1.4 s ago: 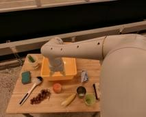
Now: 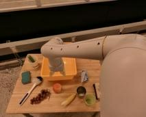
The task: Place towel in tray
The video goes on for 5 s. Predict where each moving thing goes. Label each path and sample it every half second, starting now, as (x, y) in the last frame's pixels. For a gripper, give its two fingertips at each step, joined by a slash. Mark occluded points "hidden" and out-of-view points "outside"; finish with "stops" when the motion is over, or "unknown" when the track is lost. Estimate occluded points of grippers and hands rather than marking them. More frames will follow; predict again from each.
robot's right gripper: (51, 76)/(65, 75) (51, 76)/(65, 75) (51, 76)/(65, 75) (51, 76)/(65, 75) (52, 75)/(66, 74) (64, 68)/(77, 68) (74, 68)/(87, 70) (77, 69)/(89, 71) (79, 70)/(91, 73) (80, 71)/(91, 73) (77, 73)/(88, 74)

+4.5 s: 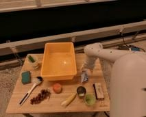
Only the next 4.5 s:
blue and white patterned towel: (84, 76) (84, 77) (83, 77) (82, 75) (85, 69) (87, 63) (75, 56) (65, 55) (61, 59) (61, 69)
robot's right gripper: (80, 71)/(91, 73) (77, 73)/(88, 74) (76, 75)/(85, 76) (81, 75)/(82, 75) (85, 72)/(86, 72) (86, 63)/(87, 63) (76, 55)/(77, 55) (63, 53)/(67, 53) (55, 57)/(68, 55) (52, 61)/(66, 58)

